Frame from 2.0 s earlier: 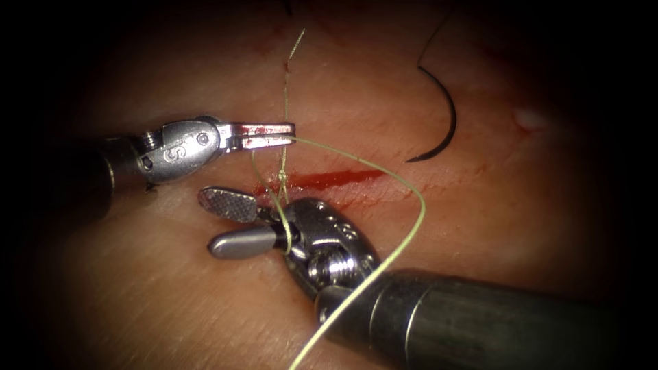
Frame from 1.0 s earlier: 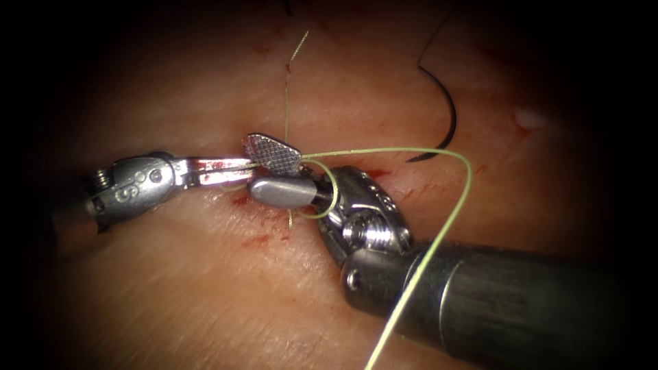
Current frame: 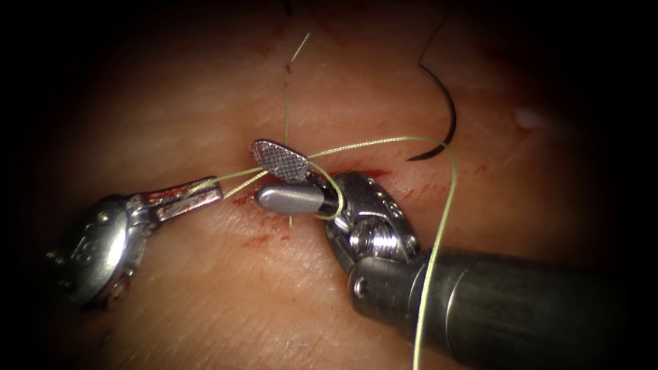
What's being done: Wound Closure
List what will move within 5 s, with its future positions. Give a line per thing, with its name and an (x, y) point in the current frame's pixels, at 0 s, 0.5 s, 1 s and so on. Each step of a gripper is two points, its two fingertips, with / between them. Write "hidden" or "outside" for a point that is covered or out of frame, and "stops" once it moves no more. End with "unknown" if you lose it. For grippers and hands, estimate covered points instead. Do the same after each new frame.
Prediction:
green suture thread: (350, 183) (345, 178) (341, 172) (330, 157) (341, 169) (378, 185) (403, 192) (408, 172) (411, 158) (411, 157) (404, 159)
short green suture tail: (288, 80) (286, 86) (285, 88) (287, 86) (288, 87) (287, 90) (290, 90) (294, 91) (289, 92) (277, 95) (274, 114)
left gripper: (218, 183)/(222, 195) (233, 230)/(238, 243) (236, 237)/(243, 251) (202, 193)/(209, 205) (217, 221)/(225, 234) (251, 251)/(258, 265) (298, 255)/(304, 269) (316, 210)/(320, 224) (319, 182)/(323, 193) (324, 180)/(327, 191) (313, 162)/(316, 171)
right gripper: (253, 144)/(256, 196) (253, 147)/(256, 198) (249, 148)/(253, 201) (253, 148)/(256, 202) (250, 151)/(255, 205) (251, 155)/(254, 210) (267, 132)/(256, 181) (295, 104)/(259, 138) (299, 92)/(258, 116) (274, 83)/(233, 105) (268, 104)/(231, 123)

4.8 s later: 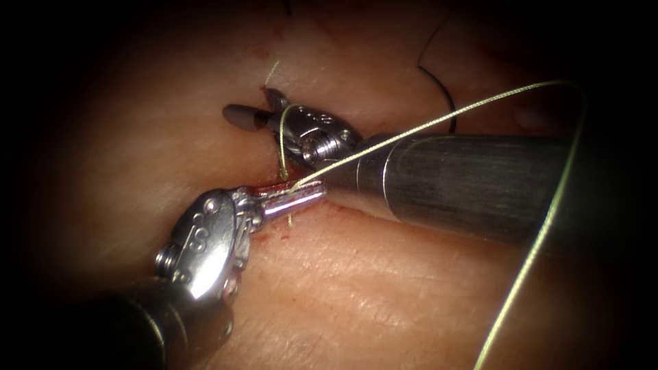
green suture thread: (411, 159) (393, 157) (375, 156) (361, 155) (365, 160) (370, 164) (365, 162) (365, 162) (370, 173) (375, 184) (380, 195)
short green suture tail: (272, 103) (275, 131) (278, 160) (279, 190) (274, 224) (269, 259) (275, 255) (275, 253) (287, 264) (299, 275) (311, 287)
left gripper: (322, 184)/(325, 194) (299, 128)/(302, 137) (276, 72)/(279, 80) (258, 28)/(261, 35) outside outside outside outside outside outside outside
right gripper: (266, 89)/(223, 111) (272, 125)/(242, 142) (277, 161)/(261, 173) (280, 197)/(275, 205) (273, 233)/(267, 241) (265, 268)/(259, 276) (272, 261)/(267, 270) (272, 259)/(267, 268) (285, 212)/(271, 235) (297, 165)/(275, 202) (309, 118)/(279, 169)

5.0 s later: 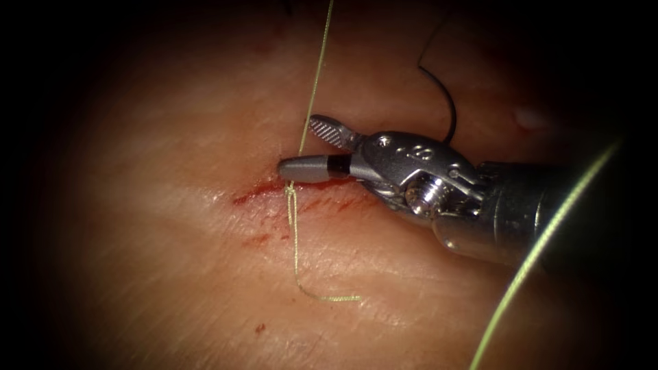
green suture thread: (380, 195) (380, 200) (380, 200) (401, 188) (422, 175) (427, 180) (417, 186) (344, 192) (271, 198) (245, 195) (247, 192)
left gripper: outside outside outside outside outside outside (404, 31)/(397, 44) (381, 122)/(374, 168) (359, 214)/(351, 291) (370, 266)/(368, 316) (374, 279)/(376, 303)
right gripper: (309, 118)/(279, 169) (271, 113)/(243, 159) (231, 136)/(226, 146) (347, 158)/(334, 188) (462, 180)/(442, 230) (455, 202)/(434, 253) (450, 219)/(427, 272) (446, 221)/(423, 274) (442, 223)/(420, 277) (443, 227)/(420, 281) (445, 231)/(423, 288)

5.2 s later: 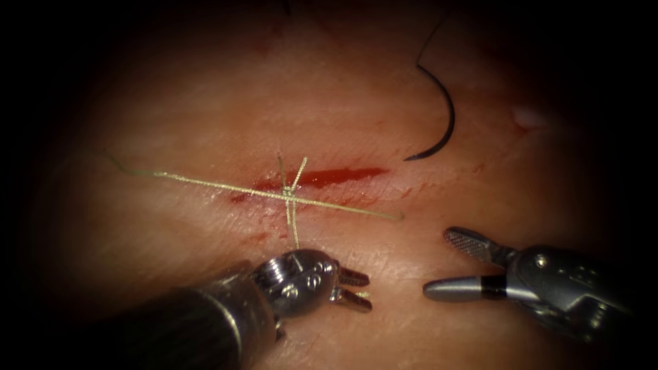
green suture thread: (247, 191) (247, 193) (247, 205) (247, 198) (247, 186) (247, 172) (247, 169) (246, 168) (243, 158) (241, 169) (236, 166)
short green suture tail: (316, 284) (314, 288) (275, 238) (255, 218) (244, 206) (241, 198) (241, 195) (238, 195) (226, 200) (173, 198) (147, 185)
left gripper: (368, 281)/(370, 306) (359, 299)/(359, 309) (293, 234)/(294, 245) (263, 213)/(264, 224) (252, 198)/(253, 211) (249, 190)/(250, 202) (252, 187)/(253, 200) (253, 189)/(253, 201) (241, 194)/(241, 207) (187, 190)/(188, 205) (160, 178)/(162, 192)
right gripper: (445, 232)/(424, 291) (441, 243)/(419, 301) (351, 253)/(333, 317) (281, 212)/(258, 276) (262, 184)/(239, 245) (253, 162)/(230, 221) (235, 154)/(213, 213) (218, 164)/(205, 205) (225, 160)/(215, 201) (272, 183)/(250, 249) (324, 219)/(301, 290)

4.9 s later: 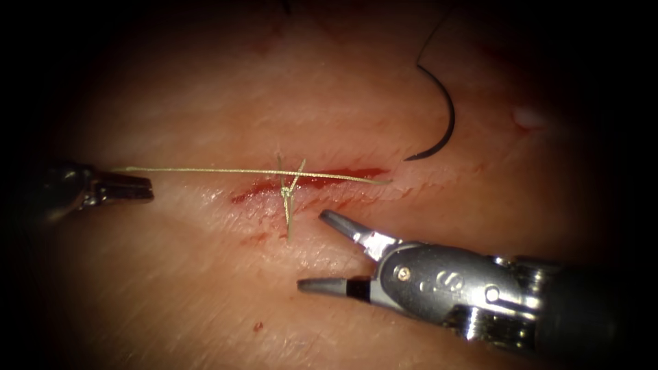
green suture thread: (236, 171) (236, 149) (213, 162) (190, 175) (180, 195) (180, 185) (180, 186) (180, 186) (180, 187) (173, 189) (170, 195)
short green suture tail: (139, 190) (181, 164) (174, 108) (168, 51) (156, 72) (146, 36) (143, 58) (139, 79) (136, 101) (171, 65) (204, 78)
left gripper: (151, 183)/(153, 196) (195, 156)/(195, 173) (187, 100)/(189, 113) (179, 44)/(182, 52) (169, 65)/(194, 124) (156, 21)/(186, 80) (153, 47)/(180, 109) (149, 73)/(173, 138) (145, 99)/(167, 168) (182, 62)/(211, 130) (216, 75)/(246, 140)
right gripper: (321, 214)/(298, 285) (336, 239)/(314, 310) (329, 244)/(307, 314) (322, 249)/(300, 319) (322, 250)/(299, 320) (322, 251)/(299, 321) (319, 252)/(296, 322) (316, 254)/(293, 323) stops

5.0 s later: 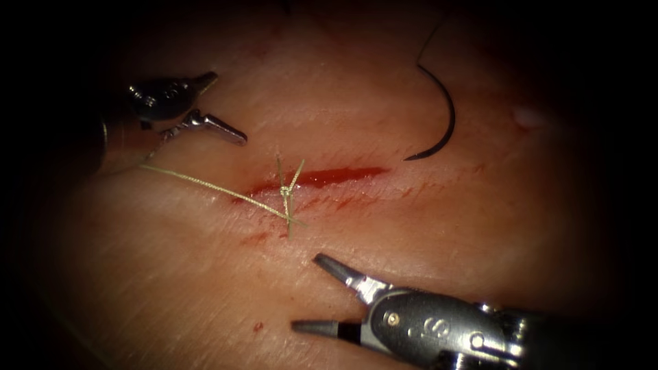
green suture thread: (170, 195) (164, 224) (154, 226) (145, 223) (137, 226) (135, 233) (137, 233) (145, 229) (160, 216) (179, 146) (223, 100)
short green suture tail: (204, 78) (185, 137) (159, 125) (142, 119) (148, 115) (182, 120) (206, 132) (220, 140) (220, 140) hidden hidden
left gripper: (216, 75)/(246, 140) (195, 137)/(226, 212) (173, 134)/(208, 217) (157, 126)/(183, 209) (163, 120)/(179, 186) (176, 117)/(183, 156) (152, 116)/(154, 150) (181, 105)/(192, 148) (298, 87)/(332, 155) (394, 92)/(432, 168) (419, 129)/(438, 174)
right gripper: (315, 257)/(291, 326) (314, 258)/(291, 327) (314, 259)/(290, 327) (314, 258)/(289, 327) (312, 259)/(287, 328) (307, 262)/(284, 330) (305, 263)/(282, 332) (318, 262)/(295, 332) (372, 259)/(349, 330) (447, 258)/(425, 328) (480, 259)/(458, 328)

